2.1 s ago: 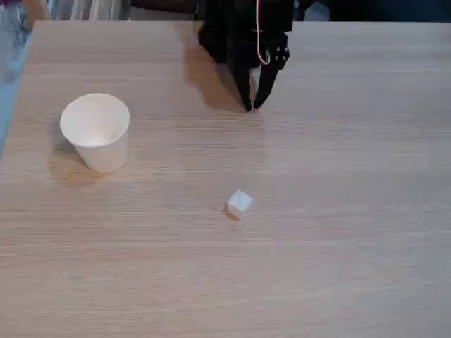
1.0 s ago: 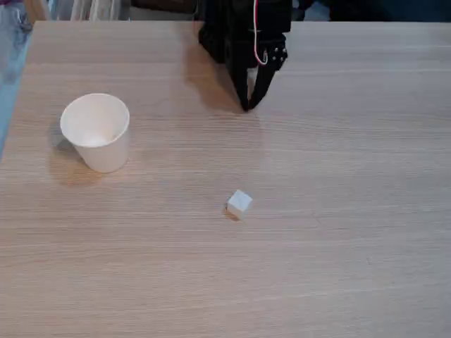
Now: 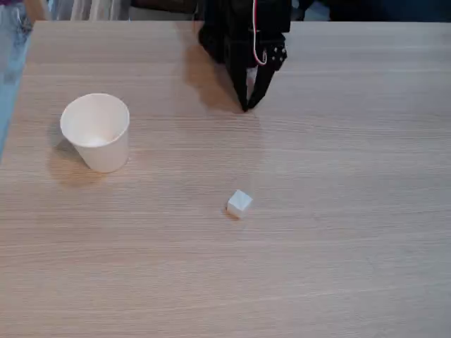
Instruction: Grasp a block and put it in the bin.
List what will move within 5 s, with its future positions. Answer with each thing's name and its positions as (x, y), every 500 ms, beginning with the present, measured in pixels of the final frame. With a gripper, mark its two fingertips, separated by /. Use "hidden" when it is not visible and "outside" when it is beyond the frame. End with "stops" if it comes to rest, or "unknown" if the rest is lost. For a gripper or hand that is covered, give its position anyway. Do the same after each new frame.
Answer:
gripper: (248, 108)/(248, 108) (250, 102)/(250, 102) (254, 95)/(254, 95) (253, 110)/(254, 110) (259, 129)/(267, 130) (265, 154)/(285, 159) (266, 174)/(295, 183) (244, 179)/(270, 191) (239, 191)/(268, 205) (229, 197)/(257, 212) (227, 197)/(255, 212)

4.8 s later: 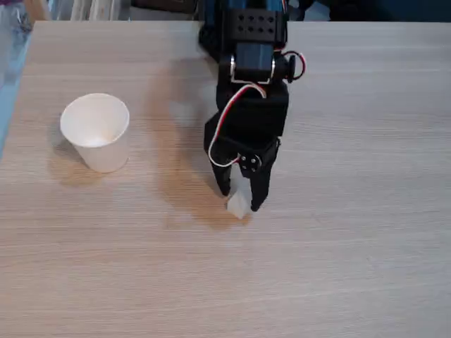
small white block: (240, 204) (240, 204) (240, 204) (240, 204) (236, 203) (223, 196) (187, 172) (125, 147) (101, 122) (96, 109) (102, 113)
gripper: (227, 197)/(255, 213) (232, 196)/(259, 210) (234, 197)/(261, 211) (226, 200)/(251, 213) (224, 201)/(237, 207) (225, 200)/(236, 205) (190, 175)/(203, 180) (121, 150)/(132, 157) (80, 118)/(89, 126) (101, 105)/(109, 112) (101, 114)/(109, 121)

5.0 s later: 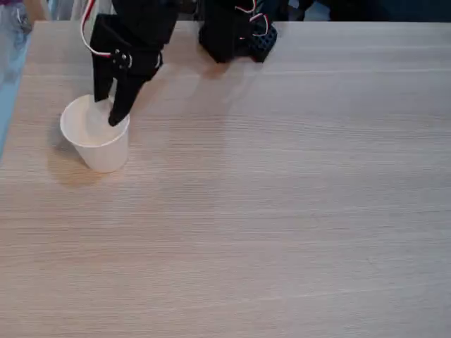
small white block: (102, 113) (97, 130) (91, 146) stops
gripper: (101, 114)/(109, 121) (101, 120)/(119, 137) (82, 115)/(101, 132) (108, 122)/(109, 123) (195, 135)/(195, 135) (246, 123)/(246, 123) (256, 114)/(256, 114) (254, 109)/(254, 109) (250, 109)/(250, 109) stops

